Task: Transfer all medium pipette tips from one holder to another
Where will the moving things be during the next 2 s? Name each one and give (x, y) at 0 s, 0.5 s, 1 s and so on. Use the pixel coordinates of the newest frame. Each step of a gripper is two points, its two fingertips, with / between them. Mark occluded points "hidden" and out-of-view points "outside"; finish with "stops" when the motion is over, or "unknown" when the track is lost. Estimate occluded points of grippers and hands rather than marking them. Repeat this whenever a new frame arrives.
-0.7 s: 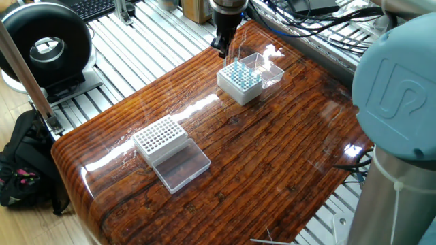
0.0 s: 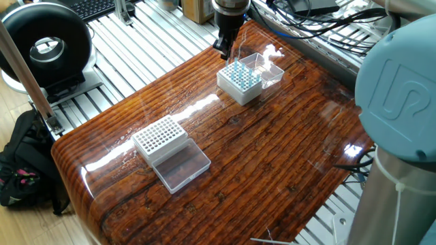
gripper: (224, 59)/(224, 59) (223, 60)/(223, 60) (220, 65)/(224, 58) (219, 66)/(223, 59) (220, 58)/(220, 57)

